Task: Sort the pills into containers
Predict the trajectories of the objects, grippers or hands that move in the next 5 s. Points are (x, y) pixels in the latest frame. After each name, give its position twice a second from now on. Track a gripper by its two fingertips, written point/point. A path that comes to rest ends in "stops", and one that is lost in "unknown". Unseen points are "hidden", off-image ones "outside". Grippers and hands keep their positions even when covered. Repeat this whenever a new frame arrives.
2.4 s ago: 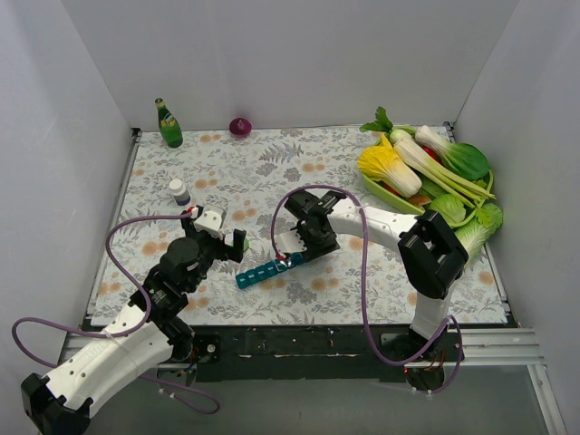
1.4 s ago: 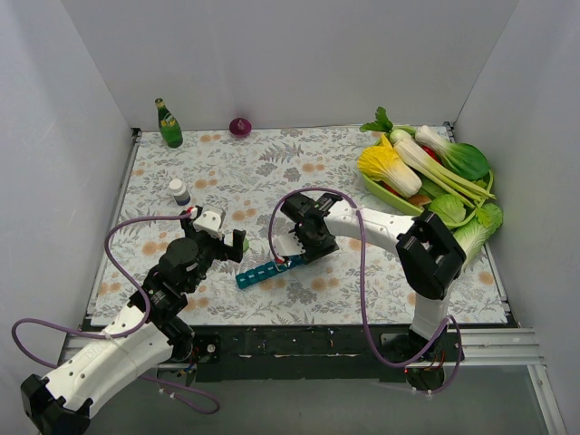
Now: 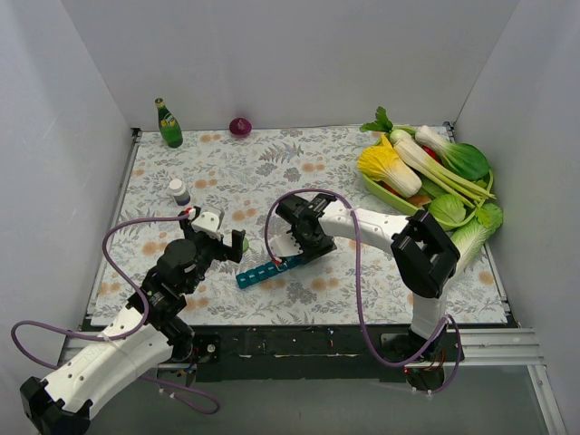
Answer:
left gripper: (217, 229)/(239, 230) (216, 229)/(239, 230) (216, 229)/(239, 230) (216, 229)/(238, 230) (216, 229)/(238, 230) (217, 229)/(239, 230) (218, 229)/(241, 230) (228, 243)/(249, 238) (232, 250)/(257, 240) (233, 249)/(254, 243) (239, 245)/(257, 241)
right gripper: (302, 263)/(298, 245) (302, 264)/(298, 246) (301, 264)/(298, 246) (301, 265)/(297, 247) (301, 265)/(297, 247) (301, 265)/(297, 247) (302, 260)/(300, 242) (314, 246)/(319, 221) (317, 247)/(332, 215) (319, 246)/(335, 214) (322, 245)/(337, 214)

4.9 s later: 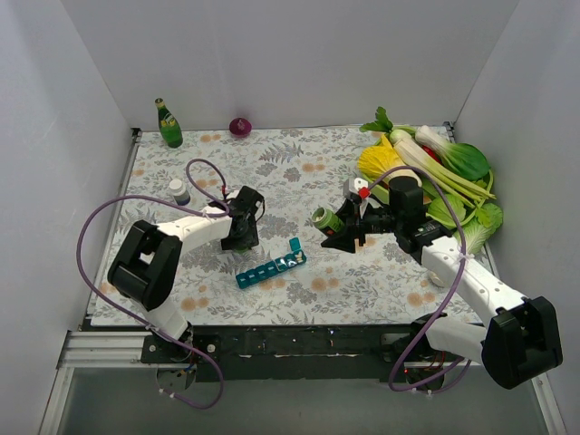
green pill bottle: (330, 223) (332, 228) (330, 227) (327, 227) (327, 229) (326, 236) (326, 242) (326, 236) stops
green bottle cap: (242, 246) (279, 219) (301, 218) (313, 222) (313, 225) (313, 230) (312, 236) (312, 229) stops
left gripper: (233, 247)/(252, 245) (279, 227)/(286, 220) (300, 226)/(306, 217) (311, 229)/(318, 220) (312, 231)/(321, 223) (308, 234)/(315, 228) (303, 237)/(310, 232) (300, 230)/(307, 226) (307, 230)/(318, 220) (313, 232)/(324, 224) (309, 233)/(322, 224)
right gripper: (321, 245)/(337, 213) (326, 248)/(339, 218) (326, 246)/(337, 219) (326, 245)/(334, 219) (327, 246)/(333, 222) (324, 256)/(332, 227) (322, 266)/(332, 231) (321, 259)/(334, 225) (324, 251)/(336, 222) stops

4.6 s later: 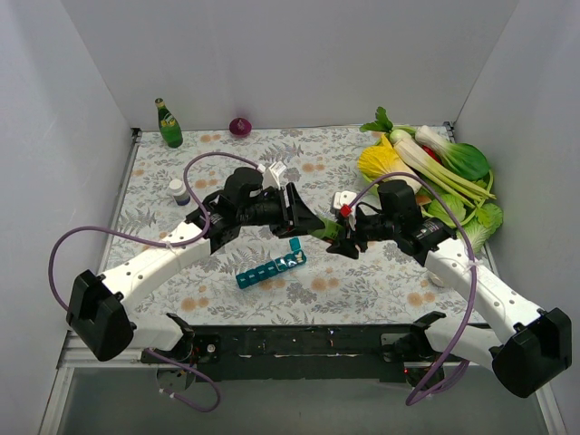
green pill bottle: (330, 231) (329, 234) (328, 238) (328, 240) (330, 239) (330, 244) (329, 253) (332, 245) (336, 242) (336, 244) (334, 249)
green bottle cap: (316, 227) (316, 229) (315, 232) (315, 234) (317, 235) (319, 238) (321, 245) (321, 239) (324, 238) (323, 239) (322, 244)
left gripper: (314, 233)/(325, 226) (307, 233)/(320, 224) (300, 233)/(315, 222) (300, 237)/(318, 223) (313, 241)/(326, 231) (315, 250)/(320, 235) (314, 263)/(304, 238) (310, 237)/(321, 231) (314, 250)/(333, 242) (320, 245)/(336, 240) (318, 250)/(334, 245)
right gripper: (326, 250)/(337, 222) (325, 254)/(336, 225) (324, 258)/(335, 227) (325, 261)/(336, 229) (327, 260)/(337, 230) (326, 267)/(337, 234) (324, 278)/(336, 241) (327, 266)/(339, 234) (331, 262)/(342, 233) (331, 264)/(341, 234) (329, 269)/(340, 238)

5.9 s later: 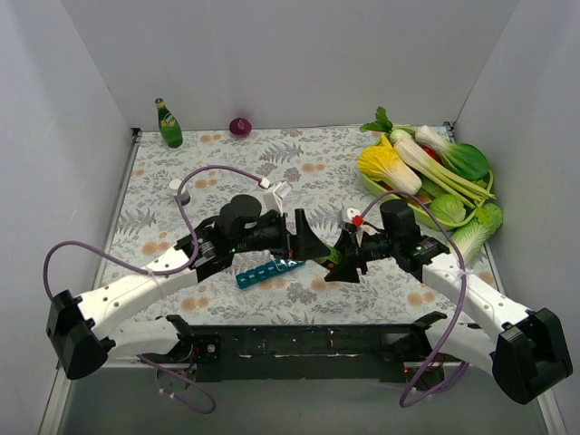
green pill bottle: (331, 258) (330, 257) (330, 258) (330, 257) (328, 256) (316, 256) (305, 255) (221, 232) (178, 217) (173, 213) (173, 213)
green bottle cap: (319, 252) (317, 252) (319, 251) (318, 250) (316, 249) (302, 247) (289, 246) hidden (169, 205) stops
left gripper: (315, 258)/(331, 253) (315, 254)/(333, 249) (322, 259)/(323, 246) (325, 267)/(318, 239) (325, 273)/(320, 233) (310, 266)/(305, 237) (296, 259)/(290, 241) (214, 232)/(223, 224) (180, 210)/(196, 206) (200, 206)/(214, 197) (235, 259)/(253, 247)
right gripper: (324, 279)/(336, 245) (325, 278)/(337, 244) (326, 281)/(337, 246) (325, 282)/(335, 246) (324, 280)/(333, 245) (324, 279)/(329, 246) (325, 277)/(325, 248) (332, 265)/(338, 236) (335, 261)/(343, 232) (335, 266)/(337, 235) (329, 268)/(320, 236)

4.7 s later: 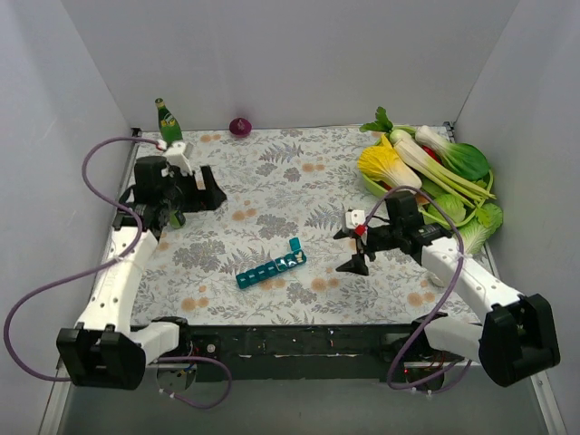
left gripper: (212, 209)/(227, 198) (249, 290)/(270, 279) (249, 288)/(270, 276) (249, 286)/(271, 274) (249, 284)/(271, 271) (252, 281)/(272, 267) (254, 278)/(274, 264) stops
right gripper: (335, 269)/(333, 237) (325, 266)/(312, 236) (317, 263)/(305, 235) (310, 260)/(298, 234) (305, 260)/(294, 235) (304, 266)/(296, 240) (303, 271)/(298, 244) (304, 261)/(300, 243) (305, 248)/(302, 243) (308, 251)/(304, 248) (304, 244)/(301, 240)

